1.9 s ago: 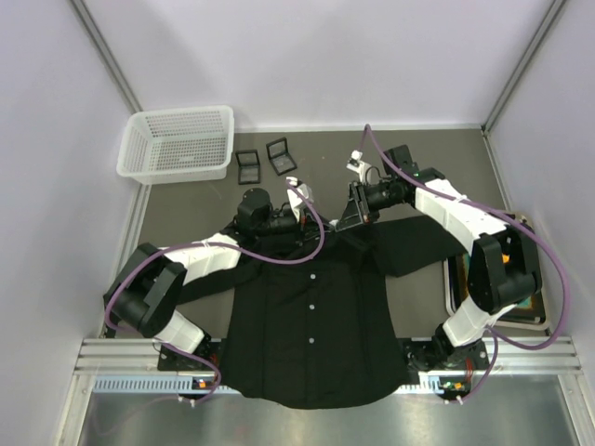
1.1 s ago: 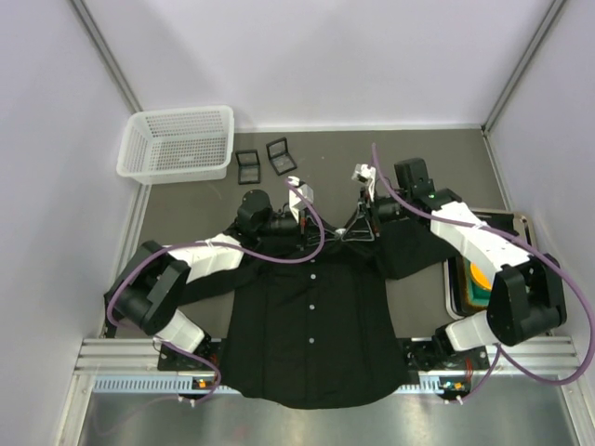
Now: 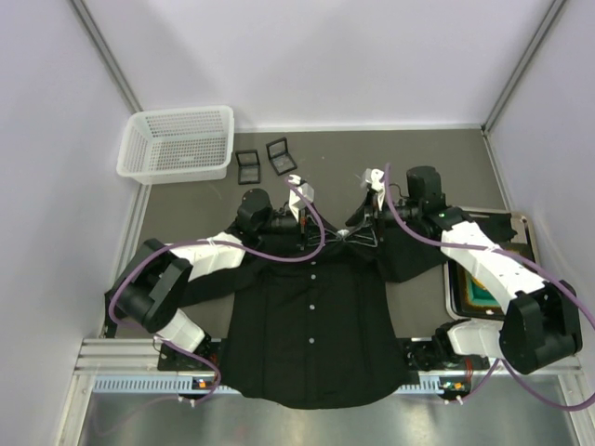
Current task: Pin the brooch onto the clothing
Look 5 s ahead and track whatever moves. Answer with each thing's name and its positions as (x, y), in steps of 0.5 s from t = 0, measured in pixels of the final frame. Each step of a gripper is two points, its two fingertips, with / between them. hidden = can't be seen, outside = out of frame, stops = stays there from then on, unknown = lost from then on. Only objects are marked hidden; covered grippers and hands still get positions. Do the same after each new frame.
robot's right gripper: (344, 235)/(346, 224) (343, 236)/(343, 234) (343, 235)/(343, 235) (343, 232)/(343, 232) (343, 232)/(343, 232) (348, 224)/(348, 223) (350, 231)/(352, 219) (353, 247)/(352, 218) (343, 244)/(342, 230) (343, 247)/(342, 234) (340, 244)/(340, 236)

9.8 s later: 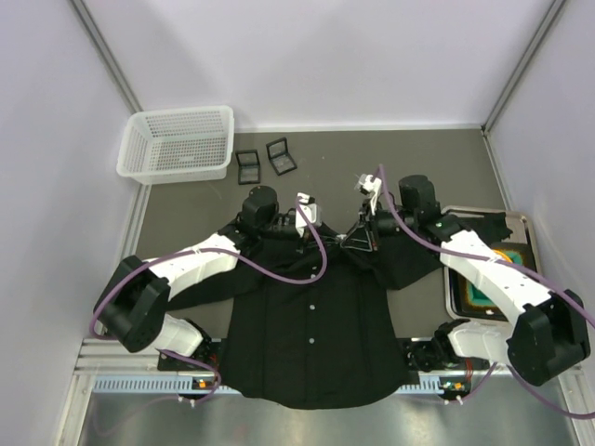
round blue brooch: (341, 238) (342, 244) (342, 244) (341, 242) (340, 242) (340, 248) (338, 256) stops
robot's left gripper: (342, 240)/(342, 240) (343, 245)/(343, 245) (335, 238)/(335, 255) (325, 229)/(326, 242) (336, 232)/(337, 241) (340, 252)/(340, 252) (340, 260)/(340, 260) stops
robot's right gripper: (342, 240)/(342, 238) (342, 246)/(342, 245) (340, 244)/(340, 243) (341, 241)/(341, 240) (340, 244)/(340, 243) (340, 253)/(340, 252) (338, 264)/(338, 261) (342, 263)/(344, 252) (345, 265)/(345, 252) (341, 264)/(341, 257) (340, 264)/(340, 260)

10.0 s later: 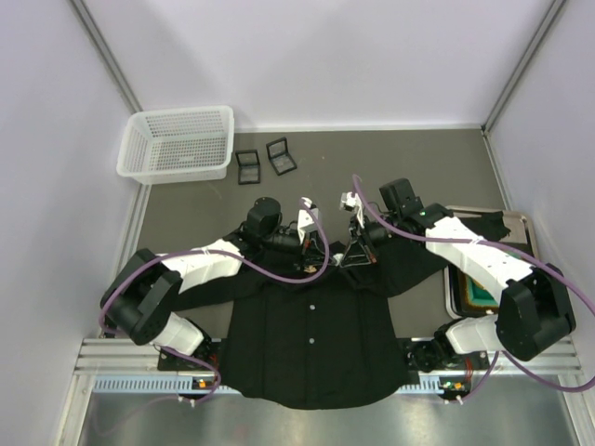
round blue brooch: (337, 257) (338, 257) (337, 254) (337, 252) (338, 249) (338, 251) (338, 252) (341, 261) (347, 284) (350, 295) (349, 295)
robot's left gripper: (338, 261)/(338, 261) (339, 260)/(339, 260) (339, 258)/(339, 258) (338, 256)/(338, 256) (338, 253)/(338, 253) (337, 251)/(337, 251) (337, 252)/(337, 252) (335, 255)/(335, 255) (342, 293)/(336, 305) (308, 228)/(307, 246) (310, 237)/(308, 251)
robot's right gripper: (340, 263)/(340, 262) (339, 263)/(340, 261) (338, 259)/(339, 257) (340, 255)/(340, 254) (340, 251)/(341, 250) (341, 249)/(341, 248) (343, 251)/(343, 250) (350, 247)/(355, 238) (366, 235)/(378, 222) (382, 244)/(389, 229) (383, 247)/(389, 234)

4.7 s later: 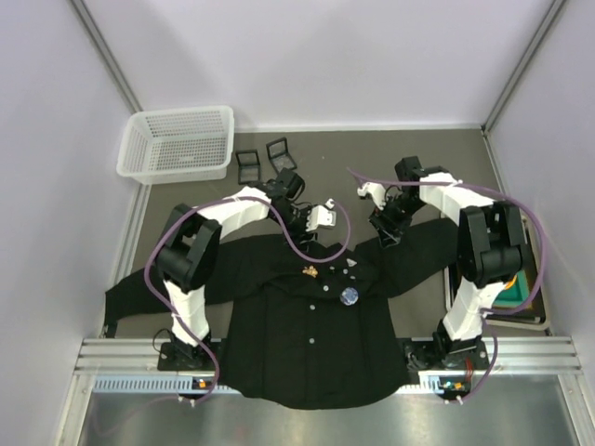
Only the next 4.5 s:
black button-up shirt: (311, 309) (311, 309) (310, 300) (309, 287) (308, 278) stops
round blue brooch: (350, 295) (349, 295) (334, 252) (324, 220) (323, 211) (324, 210) (324, 210) (322, 210) stops
gold leaf brooch: (310, 271) (310, 271) (292, 246) (277, 225) (271, 221) (271, 223) (271, 223) (269, 224) stops
robot's left gripper: (309, 235)/(308, 251) (309, 241)/(308, 248) (281, 230)/(281, 230) (248, 209)/(248, 209) (247, 190)/(247, 190) (237, 186)/(249, 198) (181, 232)/(194, 239) (165, 255)/(167, 257) (144, 226)/(166, 238) (199, 164)/(231, 179)
robot's right gripper: (383, 245)/(390, 231) (383, 244)/(387, 235) (395, 232)/(395, 232) (419, 197)/(419, 197) (427, 187)/(427, 187) (407, 202)/(429, 191) (377, 232)/(394, 215) (382, 258)/(396, 244) (383, 248)/(400, 230) (393, 203)/(421, 182)

